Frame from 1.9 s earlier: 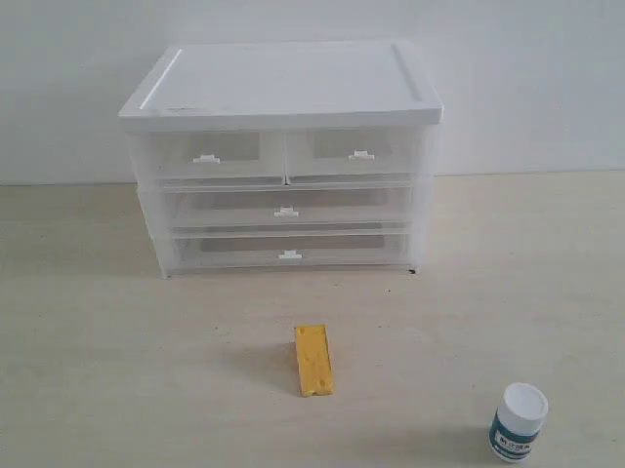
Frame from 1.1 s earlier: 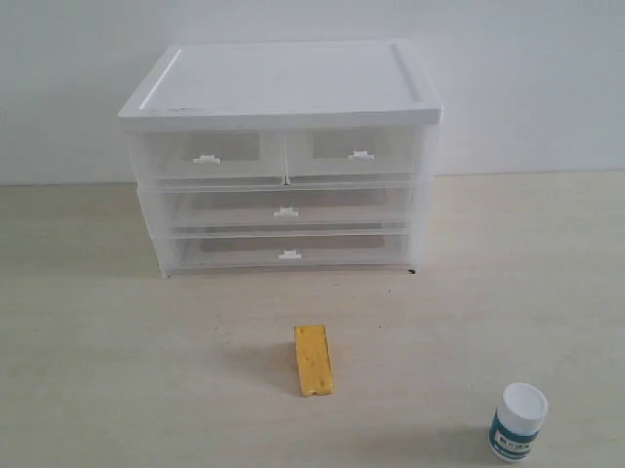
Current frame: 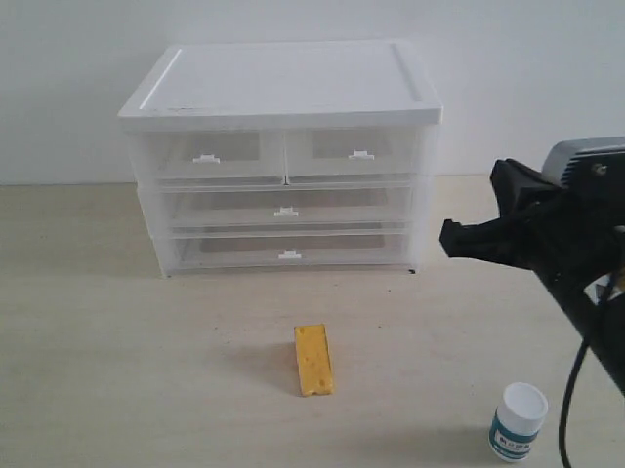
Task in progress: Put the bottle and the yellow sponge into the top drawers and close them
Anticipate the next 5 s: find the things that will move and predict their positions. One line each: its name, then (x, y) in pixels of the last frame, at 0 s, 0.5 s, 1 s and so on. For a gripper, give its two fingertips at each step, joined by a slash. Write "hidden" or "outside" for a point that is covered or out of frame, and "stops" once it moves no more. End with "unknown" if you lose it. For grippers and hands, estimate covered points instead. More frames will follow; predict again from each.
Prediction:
small clear plastic drawer: (355, 152) (355, 152) (355, 152) (355, 152) (355, 152) (355, 152) (355, 152) (355, 152) (355, 152) (363, 165) (368, 179)
robot's right gripper: (500, 170)/(500, 170) (413, 176)/(413, 176) (378, 176)/(378, 176) (324, 182)/(393, 177) (335, 157)/(404, 154) (341, 160)/(407, 154) (333, 159)/(399, 151) (337, 155)/(402, 150) (354, 157)/(379, 154) (350, 169)/(377, 167) (357, 199)/(387, 196)

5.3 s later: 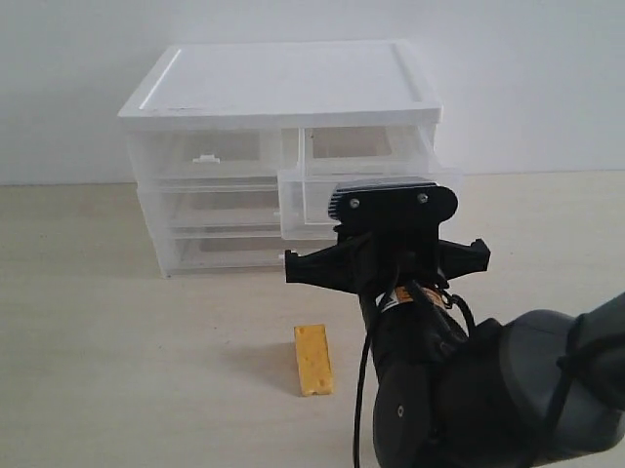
white bottle with teal label: hidden hidden (518, 422) (518, 422) (518, 422) (518, 422) (518, 422) (518, 422) hidden (506, 409) (489, 333)
robot's right gripper: (353, 211)/(384, 208) (294, 273)/(375, 258) (259, 326)/(261, 325) (304, 424)/(305, 423) (500, 420)/(530, 375) (492, 393)/(550, 345) (480, 445)/(534, 398) (484, 455)/(534, 405) (496, 459)/(534, 421) (495, 445)/(521, 419) (489, 366)/(512, 334)

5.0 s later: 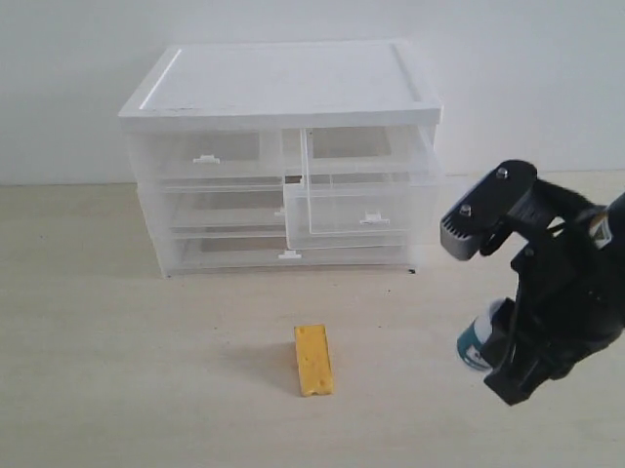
white bottle with teal label: (489, 333) (444, 192) (388, 108) (369, 112) (359, 144) (358, 172) (352, 183) (352, 183) (352, 183) (352, 183) (373, 192)
robot's right gripper: (489, 366)/(512, 334) (445, 220)/(470, 189) (382, 135)/(403, 105) (364, 121)/(383, 113) (353, 146)/(372, 152) (348, 146)/(380, 158) (401, 117)/(410, 116) (391, 115)/(391, 115) (355, 158)/(355, 158) (352, 148)/(352, 148) (381, 146)/(381, 146)

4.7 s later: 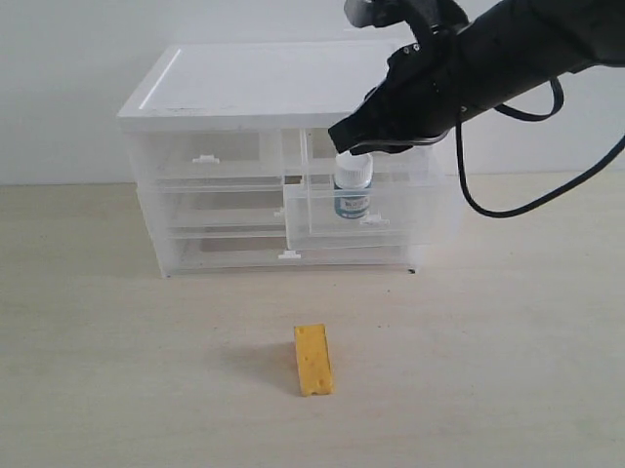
white bottle with teal label: (353, 183) (387, 197) (401, 203) (401, 203) hidden hidden hidden (388, 163) (387, 159) (385, 153) (382, 148)
small clear plastic drawer: (372, 193) (375, 194) (376, 195) (376, 195) (376, 195) (372, 187) (364, 173) (362, 166) (360, 161) (357, 158) (355, 154)
robot's right gripper: (350, 143)/(350, 143) (417, 148)/(417, 148) (428, 136)/(428, 136) (382, 198)/(382, 198) (364, 258)/(364, 258) (350, 198)/(351, 198) (374, 165)/(374, 165) (370, 139)/(370, 139) (406, 188)/(406, 188) (384, 172)/(384, 172) (381, 138)/(381, 137)

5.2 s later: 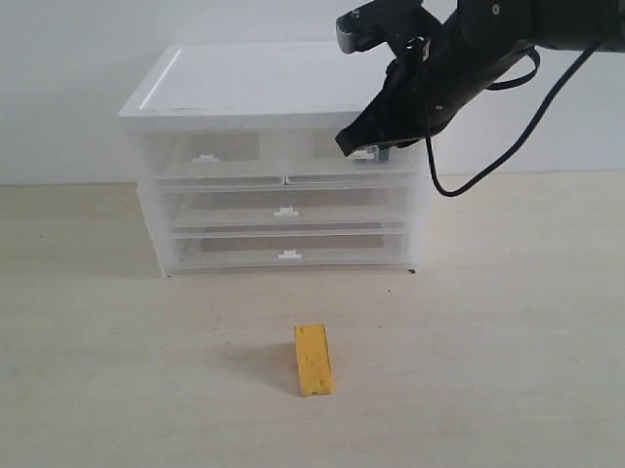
robot's right gripper: (381, 138)/(381, 138) (392, 154)/(392, 154) (460, 170)/(460, 170) outside outside outside outside outside outside outside outside

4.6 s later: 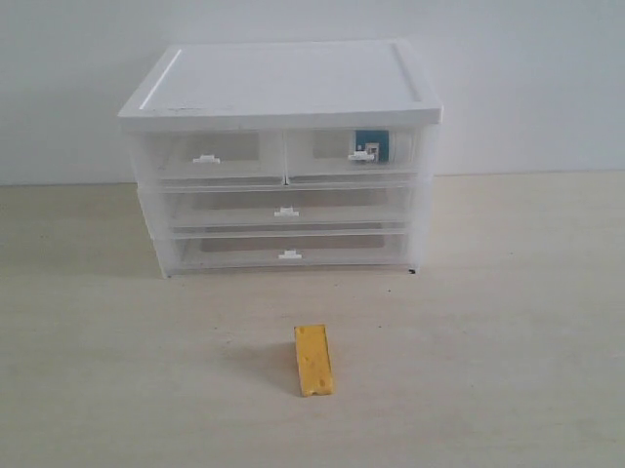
robot's left gripper: outside outside outside outside outside outside outside outside outside (63, 170)/(68, 171) (166, 179)/(175, 180)

